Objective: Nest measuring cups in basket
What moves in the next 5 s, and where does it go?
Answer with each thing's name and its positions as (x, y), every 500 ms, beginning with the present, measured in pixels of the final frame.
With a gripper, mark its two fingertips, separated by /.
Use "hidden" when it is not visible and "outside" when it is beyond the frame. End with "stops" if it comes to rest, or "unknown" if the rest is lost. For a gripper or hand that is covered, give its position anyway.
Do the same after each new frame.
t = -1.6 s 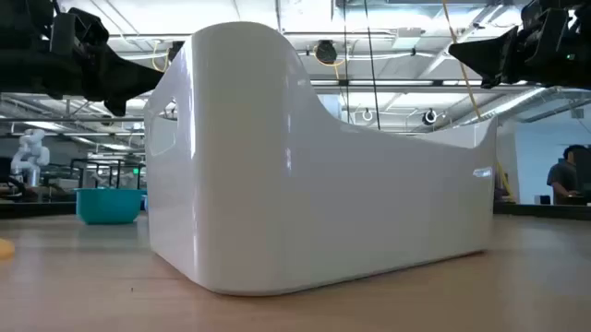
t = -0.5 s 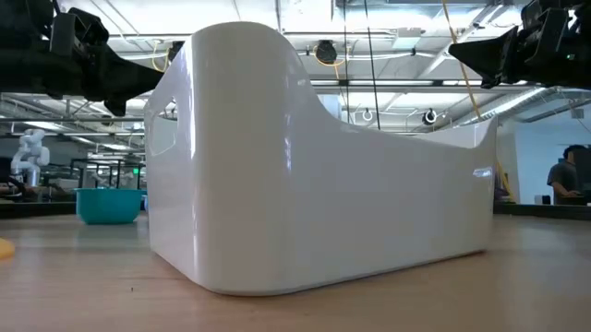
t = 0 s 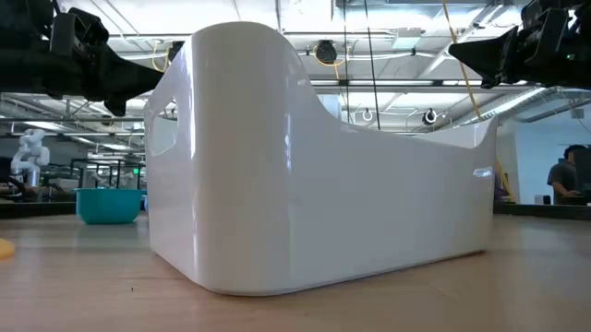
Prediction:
robot's left gripper: (173, 95)/(172, 92) (173, 95)/(172, 92) (173, 95)/(172, 92) (176, 87)/(175, 84) (200, 33)/(199, 26) (244, 48)/(245, 42) (277, 128)/(279, 124) (278, 193)/(281, 192) (277, 204)/(279, 202) (277, 203)/(277, 203) (267, 163)/(267, 163)
robot's right gripper: (450, 59)/(450, 59) (450, 59)/(450, 59) (450, 59)/(450, 59) (450, 62)/(450, 62) (449, 63)/(449, 63) (449, 63)/(449, 63) (448, 68)/(448, 68) (448, 74)/(448, 74) (448, 81)/(448, 81) (445, 95)/(445, 95) (418, 86)/(415, 92)

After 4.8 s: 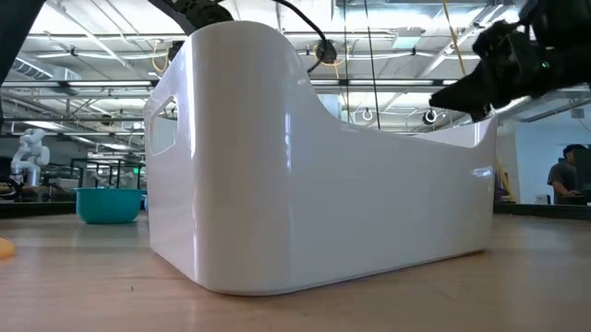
red measuring cup: hidden hidden hidden (298, 96) (298, 96) (298, 96) (307, 93) (353, 98) (399, 122) (428, 145) hidden
robot's left gripper: (273, 181)/(273, 181) (274, 127)/(274, 127) (281, 116)/(281, 116) (285, 114)/(285, 113) (284, 114)/(284, 114) (282, 116)/(285, 114) (278, 110)/(286, 100) (268, 65)/(275, 52) (278, 66)/(285, 53) (277, 71)/(283, 58) (277, 70)/(282, 58)
robot's right gripper: (433, 94)/(431, 98) (388, 69)/(386, 75) (350, 69)/(347, 78) (334, 91)/(330, 100) (333, 92)/(331, 97) (333, 94)/(331, 97) (344, 86)/(341, 89) (394, 89)/(389, 94) (446, 113)/(441, 119) (465, 128)/(460, 134) (474, 141)/(468, 147)

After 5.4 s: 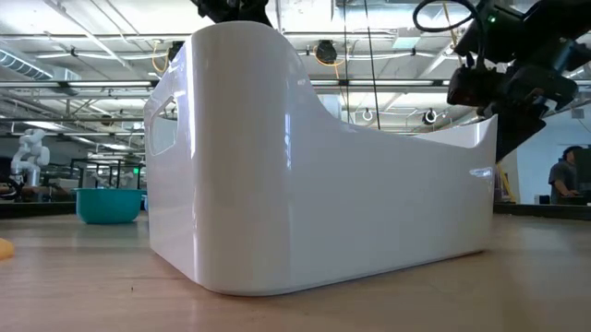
robot's right gripper: (479, 164)/(472, 170) (479, 161)/(463, 170) (465, 189)/(450, 193) (425, 190)/(416, 192) (392, 193)/(384, 195) (410, 168)/(399, 174) (426, 150)/(422, 153) (431, 180)/(423, 179) (431, 191)/(423, 189) stops

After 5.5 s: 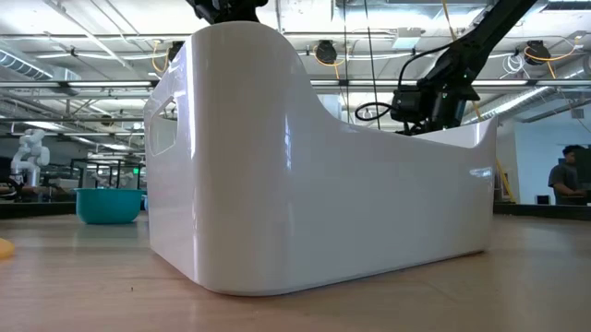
robot's left gripper: (273, 73)/(274, 62) (273, 73)/(274, 62) (266, 82)/(268, 72) (239, 101)/(243, 93) (219, 104)/(224, 92) (219, 105)/(225, 93) (219, 105)/(225, 93) (188, 126)/(194, 117) (143, 172)/(145, 169) (122, 209)/(123, 209) (117, 227)/(118, 228)
robot's right gripper: (427, 197)/(425, 196) (427, 195)/(425, 194) (412, 165)/(410, 166) (394, 135)/(391, 138) (397, 160)/(393, 162) (399, 168)/(394, 171) (401, 167)/(393, 171) (381, 101)/(373, 109) (381, 83)/(373, 91) (393, 87)/(388, 96) (393, 89)/(388, 97)

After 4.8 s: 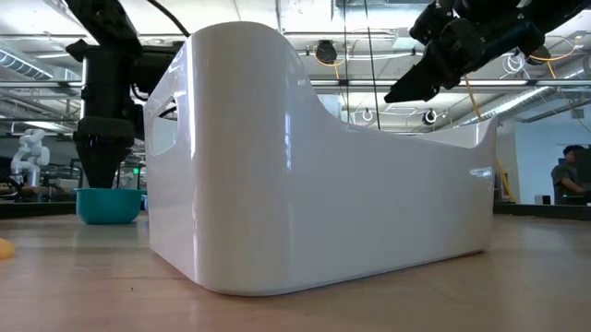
teal measuring cup: (110, 205) (104, 205) hidden (279, 87) (336, 99) (358, 123) (357, 145) (351, 157) hidden hidden hidden
robot's left gripper: (117, 220)/(119, 221) (118, 228)/(118, 228) (208, 145)/(208, 145) (278, 119)/(278, 119) (332, 132)/(333, 131) (351, 166)/(351, 166) (345, 176)/(345, 176) (323, 189)/(323, 189) (317, 187)/(320, 185) (317, 187)/(320, 185) (320, 172)/(323, 170)
robot's right gripper: (393, 89)/(388, 97) (393, 89)/(388, 97) (397, 97)/(393, 105) (411, 117)/(407, 123) (417, 127)/(417, 129) (418, 111)/(420, 114) stops

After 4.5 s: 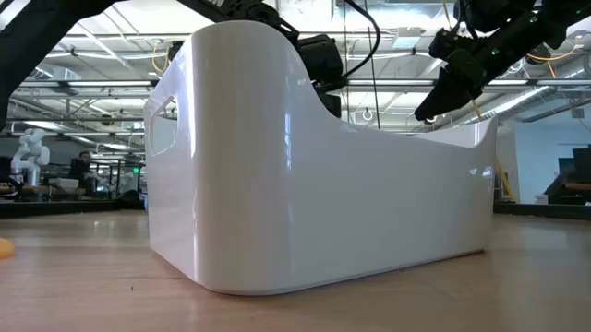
robot's left gripper: (317, 187)/(320, 185) (320, 172)/(323, 170) (302, 100)/(305, 97) (260, 67)/(261, 62) (240, 86)/(242, 78) (239, 89)/(243, 77) (239, 90)/(243, 77) (239, 90)/(242, 78) (238, 91)/(242, 79) (236, 96)/(240, 85) (224, 112)/(231, 104)
robot's right gripper: (418, 111)/(420, 114) (418, 111)/(420, 114) (384, 120)/(383, 126) (338, 140)/(336, 145) (331, 184)/(328, 185) (328, 195)/(325, 196) (331, 209)/(328, 209) (328, 206)/(326, 206) (327, 208)/(325, 207) (329, 183)/(328, 184) (349, 142)/(350, 145)

